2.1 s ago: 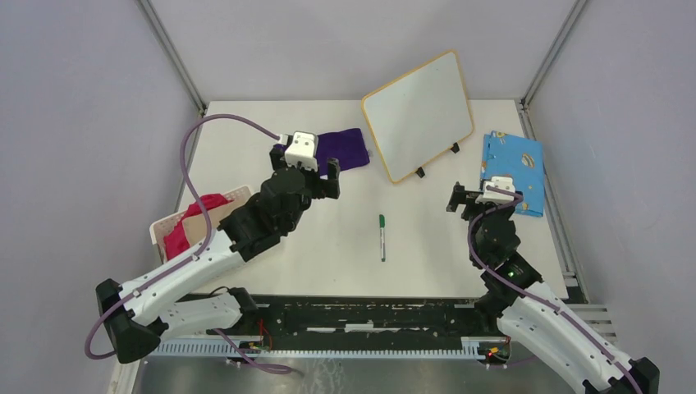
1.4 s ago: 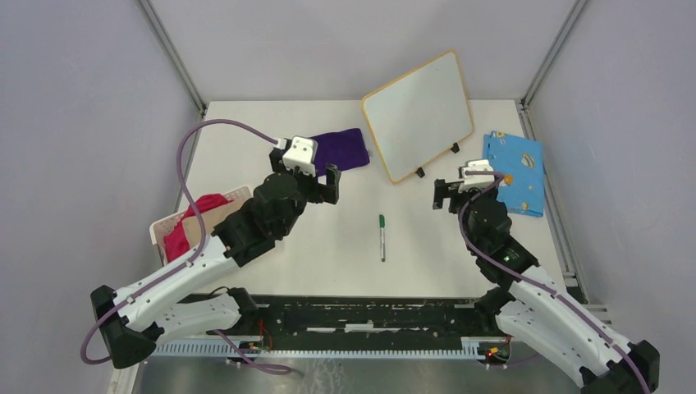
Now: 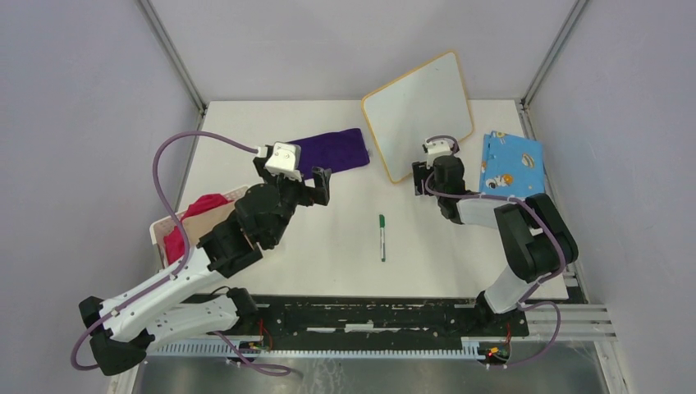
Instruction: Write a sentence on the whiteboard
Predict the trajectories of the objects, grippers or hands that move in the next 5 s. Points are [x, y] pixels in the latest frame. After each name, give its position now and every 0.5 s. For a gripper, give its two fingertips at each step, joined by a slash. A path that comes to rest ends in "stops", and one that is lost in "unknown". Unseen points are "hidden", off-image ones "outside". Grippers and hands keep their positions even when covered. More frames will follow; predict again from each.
yellow-framed whiteboard: [420, 115] [420, 115] [420, 115] [420, 115] [421, 123] [423, 134] [419, 144] [410, 149] [401, 152] [391, 155] [387, 156]
robot's right gripper: [418, 179]/[440, 174] [415, 174]/[433, 170] [416, 175]/[428, 171] [416, 174]/[424, 171] [415, 176]/[420, 175] [410, 192]/[414, 191] [399, 202]/[403, 201] [387, 206]/[391, 205] [380, 207]/[384, 206] [367, 212]/[371, 211] [350, 221]/[375, 215]

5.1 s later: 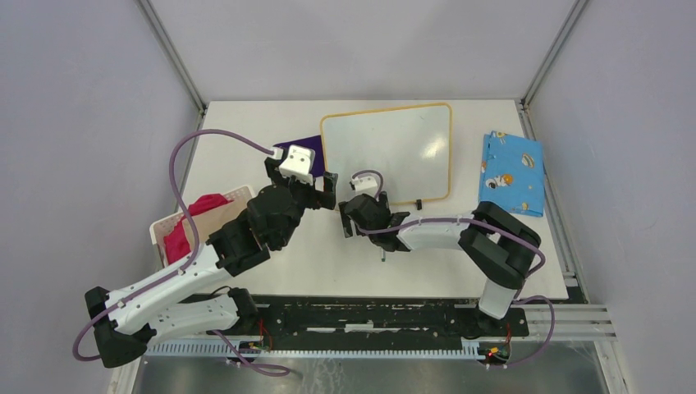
yellow-framed whiteboard: [387, 156] [387, 156] [387, 156] [387, 156] [387, 156] [387, 156] [387, 156] [386, 156] [389, 163] [389, 169] [389, 171]
robot's left gripper: [300, 164]/[335, 173] [305, 167]/[340, 178] [314, 154]/[350, 164] [306, 174]/[337, 184] [309, 174]/[339, 186] stops
robot's right gripper: [348, 221]/[375, 214] [372, 224]/[401, 212] [416, 223]/[448, 219] [420, 219]/[449, 216] [417, 213]/[441, 208] [417, 208]/[434, 203] [416, 204]/[427, 201] [419, 203]/[422, 202] [419, 213]/[422, 212] [418, 220]/[421, 219] [417, 221]/[421, 220]

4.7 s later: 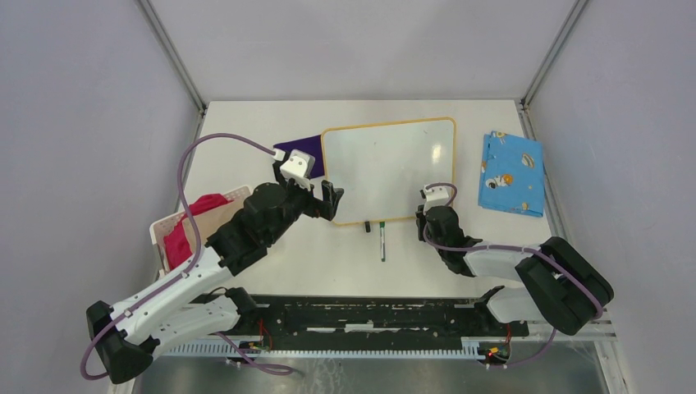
white marker pen: [383, 238] [383, 238] [383, 238] hidden hidden hidden [399, 254] [399, 254] [400, 254] [402, 255] [403, 246]
green marker cap: [382, 221] [382, 221] [382, 221] hidden hidden hidden [387, 237] hidden hidden hidden [390, 230]
robot's right gripper: [418, 221]/[421, 220] [417, 221]/[421, 220] [415, 227]/[428, 225] [389, 247]/[399, 241] [380, 244]/[389, 240] [386, 247]/[390, 245] [402, 264]/[408, 259] [393, 250]/[403, 243] [396, 256]/[403, 250] [397, 250]/[398, 249] [400, 244]/[400, 244]

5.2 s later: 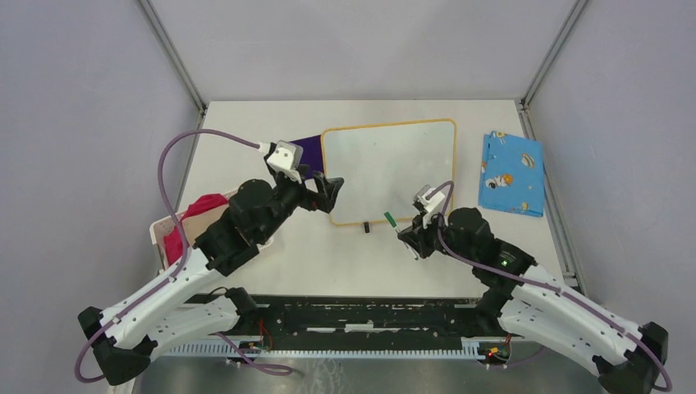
white marker pen: [402, 236] [387, 224] [383, 223] [381, 224] [379, 224] [379, 224] [378, 226] [378, 230] [376, 232] [373, 229] [366, 216]
green marker cap: [390, 219] [382, 207] [378, 205] [376, 205] [375, 205] [374, 205] [374, 206] [374, 208] [370, 209] [366, 207] [358, 195]
robot's left gripper: [311, 167]/[342, 178] [360, 179]/[378, 192] [377, 191]/[388, 206] [383, 201]/[388, 210] [382, 207]/[386, 217] [378, 205]/[382, 213] [379, 208]/[380, 209] [379, 212]/[379, 213] [376, 213]/[376, 214] [372, 209]/[373, 210] [363, 196]/[364, 197]
robot's right gripper: [399, 234]/[399, 234] [386, 223]/[386, 223] [382, 220]/[382, 220] [379, 222]/[379, 222] [378, 222]/[378, 222] [377, 222]/[377, 222] [377, 223]/[377, 223] [373, 237]/[376, 218] [370, 236]/[370, 219] [365, 235]/[371, 207] [386, 212]/[408, 192]

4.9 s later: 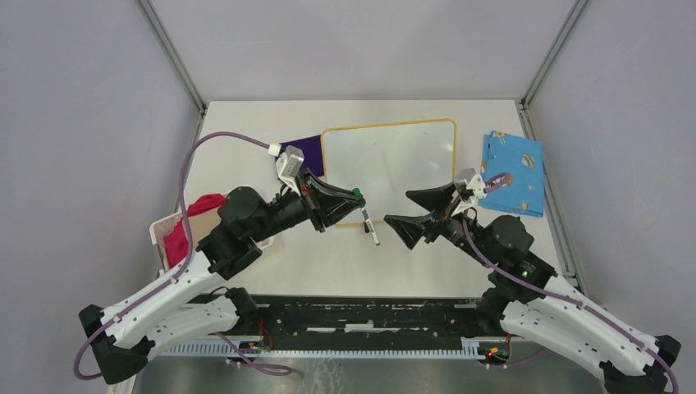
white marker pen: [367, 217] [363, 214] [359, 213] [359, 215] [361, 220] [363, 221] [367, 225] [381, 233] [407, 235] [416, 234] [416, 233]
green marker cap: [359, 195] [355, 193] [348, 193] [349, 194] [351, 198] [353, 200] [357, 205] [342, 185] hidden hidden [306, 225]
robot's left gripper: [363, 196]/[364, 198] [360, 194]/[361, 196] [354, 193]/[355, 194] [355, 195]/[355, 197] [357, 199]/[358, 201] [357, 199]/[358, 200] [360, 204]/[360, 205] [347, 178]/[348, 180] [305, 195]/[307, 195] [300, 217]/[302, 217] [305, 226]/[306, 226]
robot's right gripper: [385, 215]/[405, 192] [396, 207]/[422, 189] [375, 224]/[386, 192] [360, 225]/[366, 197] [351, 219]/[355, 201] [351, 214]/[351, 213] [357, 221]/[357, 221] [369, 232]/[369, 232] [405, 223]/[405, 223] stops

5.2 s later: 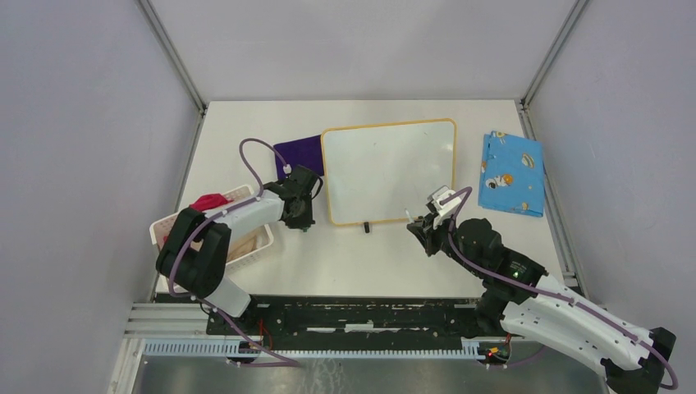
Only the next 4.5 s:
white marker pen: [416, 233] [416, 232] [416, 232] [415, 230] [412, 228] [394, 225] [385, 222] [383, 222] [378, 227] [372, 232]
robot's left gripper: [304, 226]/[306, 226] [305, 225]/[307, 225] [303, 225]/[309, 224] [298, 221]/[313, 220] [282, 178]/[311, 175] [312, 157]/[332, 167] [338, 153]/[354, 163] [345, 170]/[362, 181] [355, 195]/[362, 213] [357, 212]/[359, 222]
robot's right gripper: [410, 223]/[411, 223] [409, 223]/[410, 222] [410, 222]/[410, 222] [411, 223]/[411, 223] [403, 218]/[403, 218] [381, 219]/[381, 219] [372, 217]/[372, 216] [370, 216]/[370, 215] [365, 219]/[365, 219] [358, 226]/[358, 226]

